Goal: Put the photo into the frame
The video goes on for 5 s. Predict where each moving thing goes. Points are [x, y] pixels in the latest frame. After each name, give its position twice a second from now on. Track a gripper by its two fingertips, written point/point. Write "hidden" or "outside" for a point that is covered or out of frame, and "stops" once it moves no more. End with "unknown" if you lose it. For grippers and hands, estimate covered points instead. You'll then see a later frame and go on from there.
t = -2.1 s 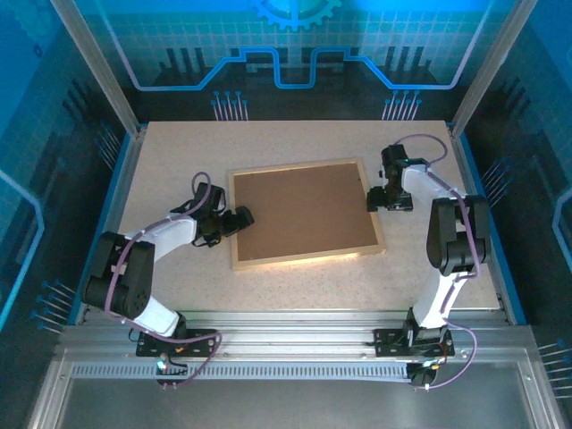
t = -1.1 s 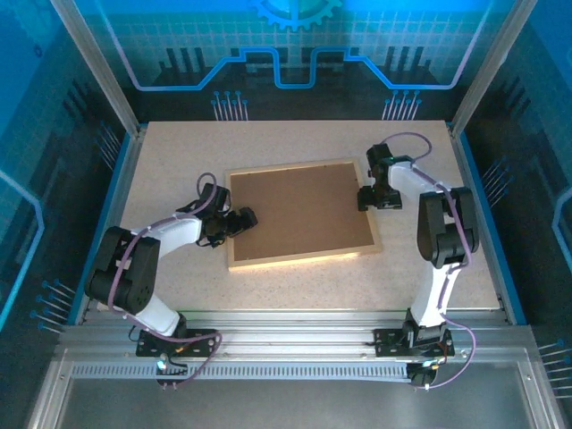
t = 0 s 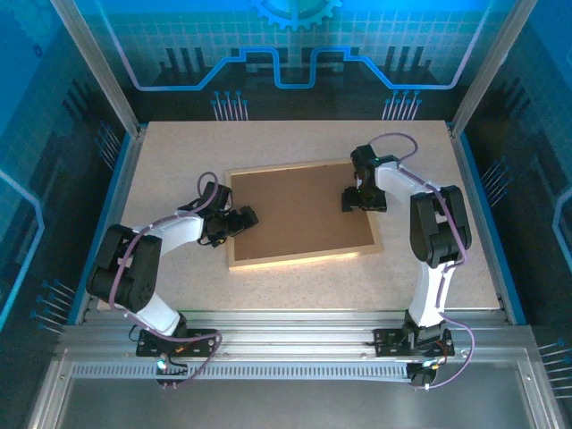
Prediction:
robot's left gripper: [229, 237]/[253, 224] [229, 237]/[254, 224] [229, 237]/[254, 224] [230, 237]/[255, 224] [230, 237]/[255, 224] [230, 236]/[255, 224] [230, 236]/[255, 224] [229, 234]/[254, 222] [226, 222]/[252, 212] [211, 190]/[232, 183] [215, 193]/[229, 189]
robot's right gripper: [349, 210]/[372, 210] [369, 210]/[392, 211] [367, 214]/[390, 214] [363, 214]/[386, 214] [365, 208]/[388, 208] [368, 204]/[391, 205] [366, 208]/[388, 208] [362, 213]/[382, 212] [360, 216]/[380, 216] [366, 199]/[383, 201] [363, 201]/[375, 202]

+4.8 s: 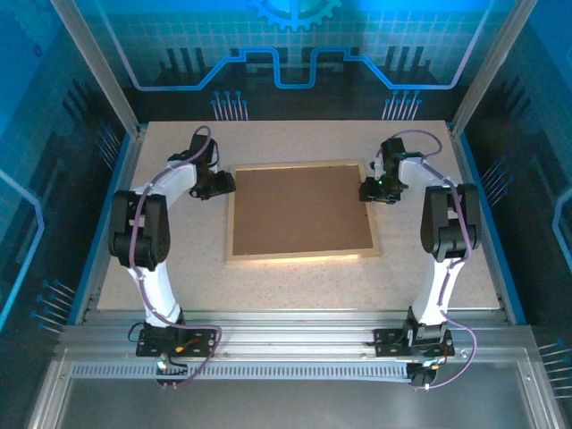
robot's left gripper: [215, 195]/[230, 190] [216, 191]/[230, 188] [219, 196]/[233, 192] [221, 195]/[237, 191] [223, 193]/[240, 192] [234, 195]/[251, 193] [222, 190]/[241, 184] [206, 205]/[226, 194] [211, 239]/[232, 229] stops

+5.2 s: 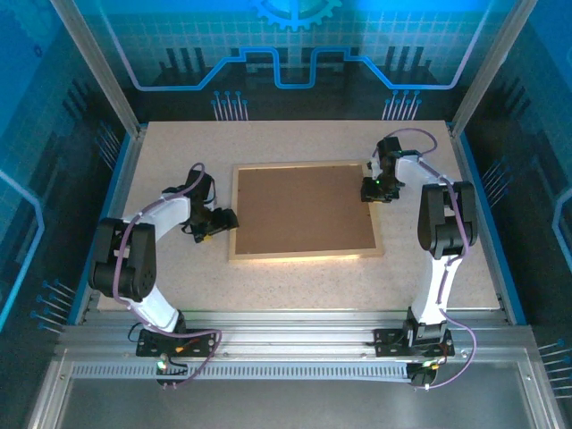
robot's left gripper: [212, 237]/[234, 229] [213, 239]/[235, 231] [219, 239]/[241, 231] [228, 235]/[250, 230] [228, 235]/[251, 228] [216, 240]/[239, 232] [214, 242]/[238, 235] [213, 239]/[236, 233] [215, 237]/[239, 230] [221, 238]/[244, 231] [220, 234]/[244, 232]

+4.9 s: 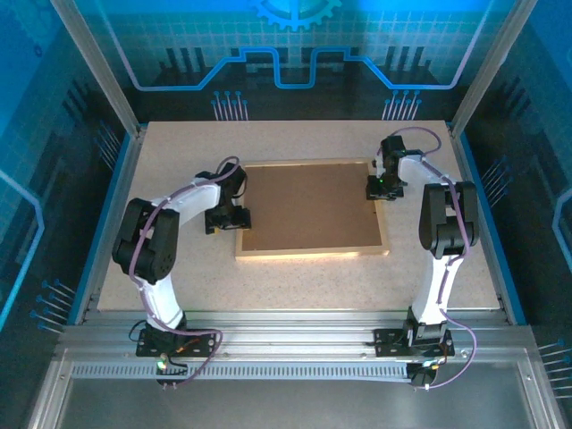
robot's left gripper: [220, 234]/[244, 232] [221, 233]/[245, 232] [223, 232]/[248, 232] [230, 227]/[259, 224] [222, 234]/[249, 225] [237, 248]/[264, 238] [249, 257]/[276, 247] [223, 187]/[249, 175] [233, 165]/[257, 157] [237, 182]/[259, 174] [237, 210]/[258, 199]
robot's right gripper: [370, 199]/[378, 199] [370, 199]/[377, 199] [370, 198]/[377, 199] [367, 198]/[376, 199] [362, 191]/[381, 193] [356, 193]/[377, 196] [340, 165]/[359, 169] [366, 183]/[395, 190] [356, 231]/[383, 242] [350, 223]/[375, 237] [346, 200]/[369, 215]

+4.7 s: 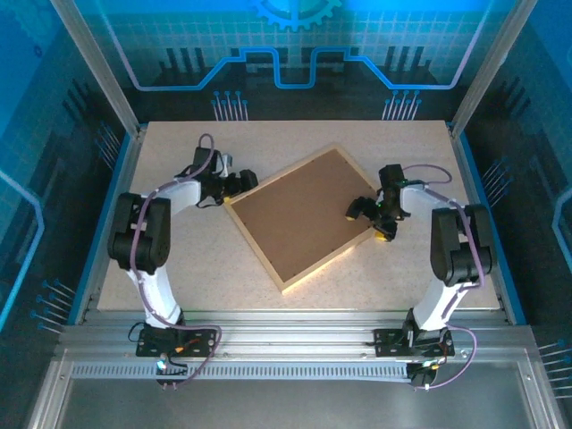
wooden photo frame with brown backing: [306, 212] [296, 202] [289, 195] [289, 195] [288, 195] [306, 197] [313, 195] stops
robot's left gripper: [235, 195]/[256, 185] [245, 221]/[266, 210] [238, 217]/[261, 205] [206, 189]/[229, 176] [217, 208]/[238, 195] [246, 229]/[267, 216] [243, 221]/[264, 206] [220, 214]/[238, 196] [218, 228]/[235, 209] stops
robot's right gripper: [350, 218]/[374, 234] [343, 191]/[363, 205] [342, 170]/[363, 181] [329, 196]/[352, 205] [323, 195]/[343, 206] [340, 177]/[360, 188] [351, 168]/[373, 175] [293, 218]/[311, 204] [277, 252]/[282, 232] [274, 259]/[276, 239] [274, 258]/[275, 239]

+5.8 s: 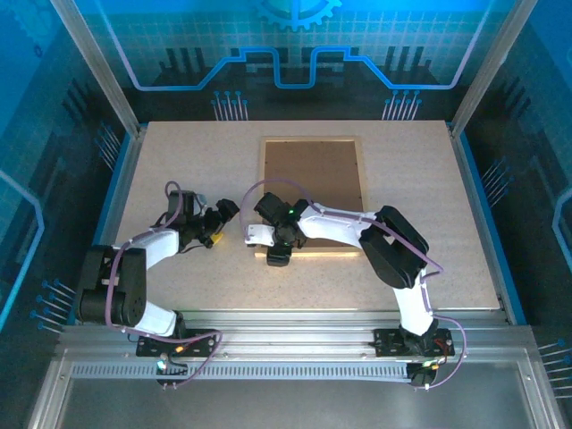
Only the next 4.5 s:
wooden photo frame with brown backing: [313, 195] [313, 195] [312, 194] [313, 193] [315, 192] [316, 192] [316, 192] [317, 191] [318, 190] [325, 190]
robot's left gripper: [223, 233]/[238, 213] [225, 236]/[239, 215] [226, 237]/[240, 217] [231, 239]/[245, 218] [242, 240]/[255, 220] [242, 239]/[255, 219] [228, 229]/[241, 207] stops
robot's right gripper: [273, 261]/[274, 240] [273, 253]/[273, 247] [272, 251]/[272, 248] [275, 249]/[275, 247] [279, 249]/[279, 248] [280, 244]/[280, 244] [275, 253]/[277, 239] [272, 253]/[275, 235] [276, 250]/[277, 244] [306, 261]/[309, 247]

